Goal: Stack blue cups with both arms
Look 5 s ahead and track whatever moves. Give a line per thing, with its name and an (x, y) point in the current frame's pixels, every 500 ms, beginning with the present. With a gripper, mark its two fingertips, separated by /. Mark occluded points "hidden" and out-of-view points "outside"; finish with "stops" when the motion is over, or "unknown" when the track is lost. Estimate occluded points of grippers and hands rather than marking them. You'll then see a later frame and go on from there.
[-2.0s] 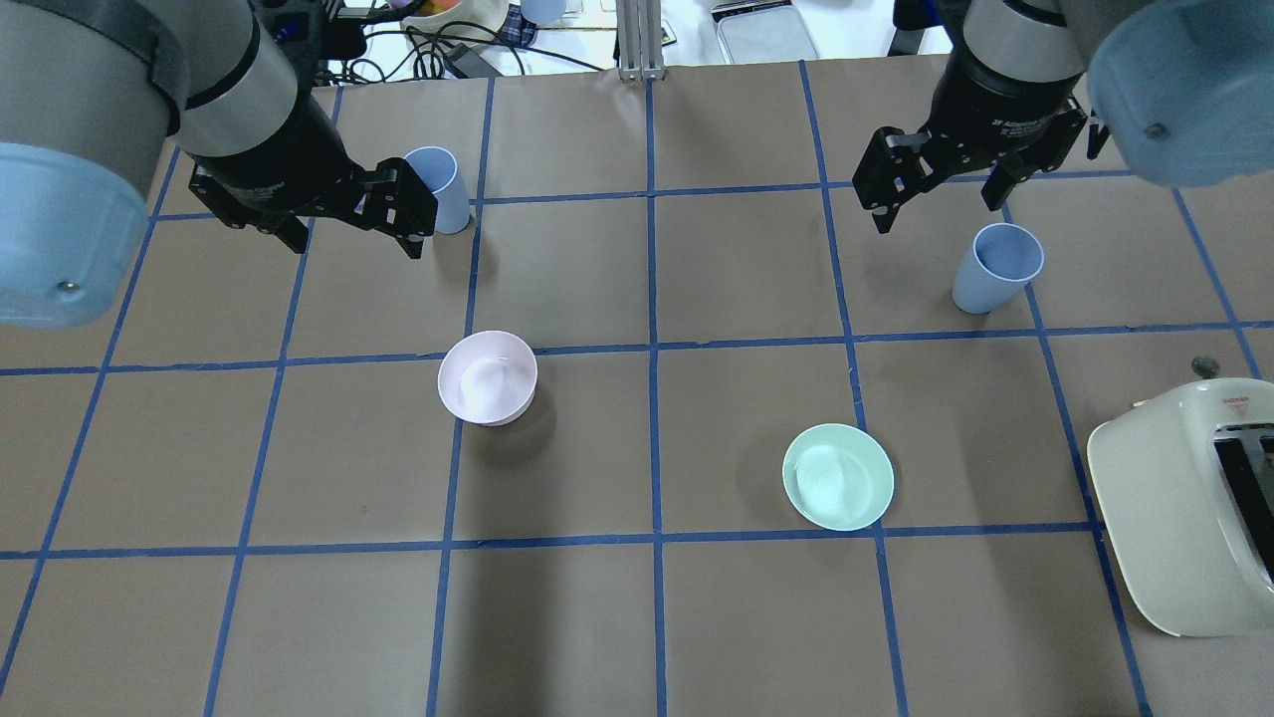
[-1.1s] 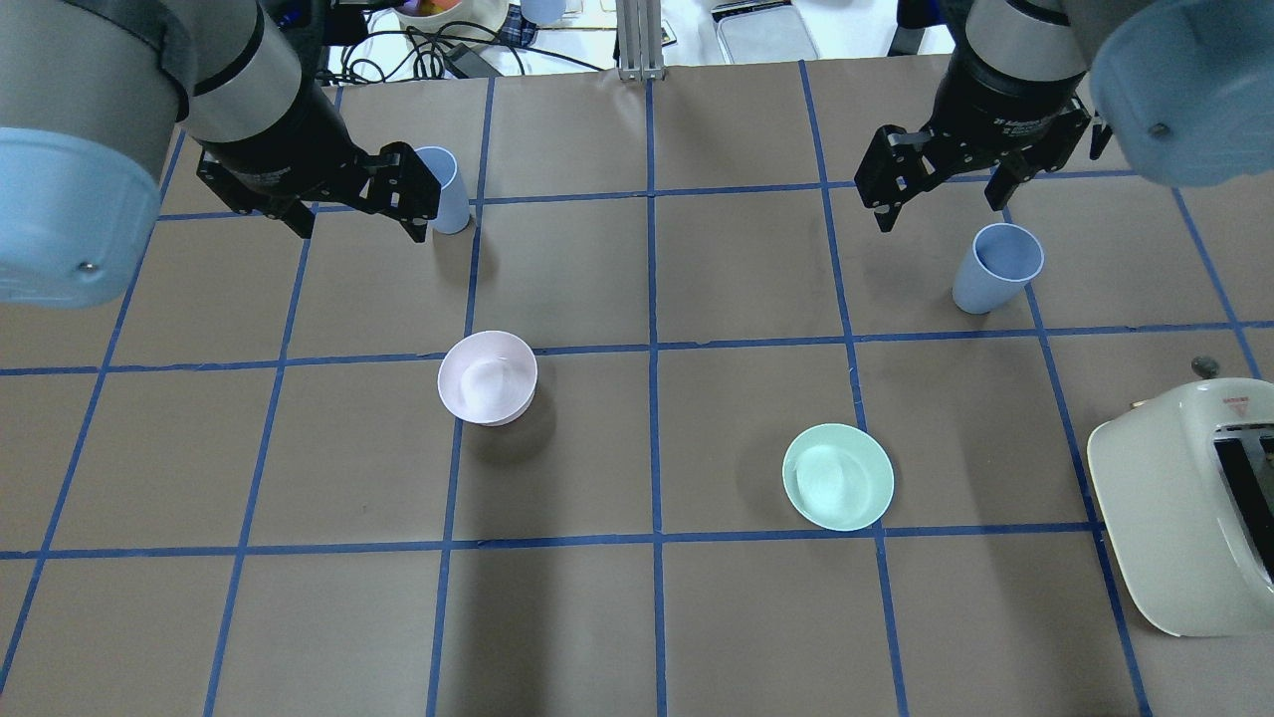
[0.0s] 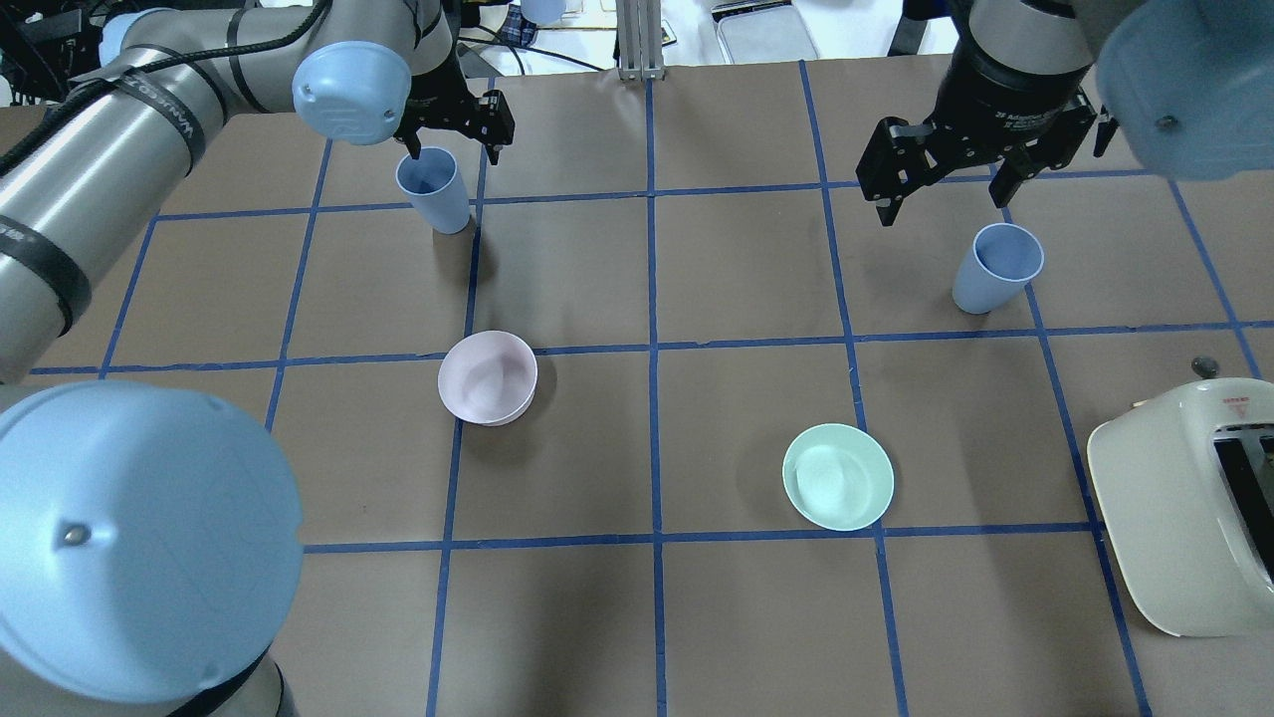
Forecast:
blue cup: (434, 189) (434, 189) (472, 192) (524, 210) (627, 317) (646, 386) (653, 410) stops
robot's left gripper: (420, 152)/(491, 157) (429, 164)/(492, 169) (464, 172)/(468, 173) (557, 183)/(559, 184) (657, 291)/(660, 291) (679, 366)/(682, 366) (679, 379)/(689, 378) (595, 310)/(668, 297) (425, 208)/(515, 195) (344, 203)/(450, 193) (330, 205)/(436, 197)
robot's right gripper: (887, 216)/(991, 200) (890, 218)/(993, 201) (889, 219)/(993, 202) (893, 217)/(996, 201) (910, 215)/(1015, 200) (913, 214)/(1017, 200) (912, 213)/(1017, 199) (916, 211)/(1020, 197) (972, 201)/(1068, 193) (1015, 197)/(1100, 193) (1012, 237)/(1090, 237)

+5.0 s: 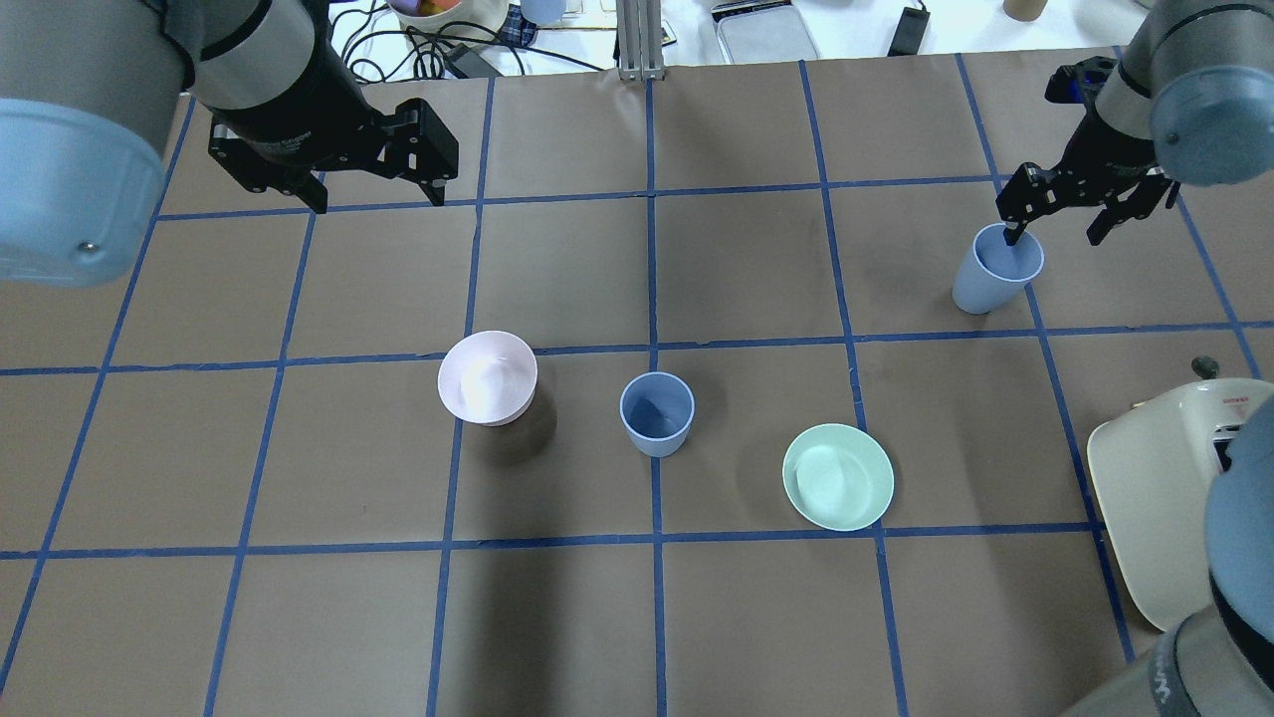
blue cup: (997, 267) (997, 267) (997, 267) (985, 241) (857, 259) (758, 305) (679, 357) (655, 384) (653, 400) stops
robot's right gripper: (1012, 237)/(1090, 237) (1002, 255)/(1070, 257) (1027, 262)/(1033, 263) (1025, 239)/(1029, 240) (901, 249)/(905, 249) (745, 333)/(750, 333) (698, 365)/(703, 365) (696, 377)/(700, 377) (689, 385)/(699, 385) (694, 309)/(760, 307) (862, 207)/(961, 191)

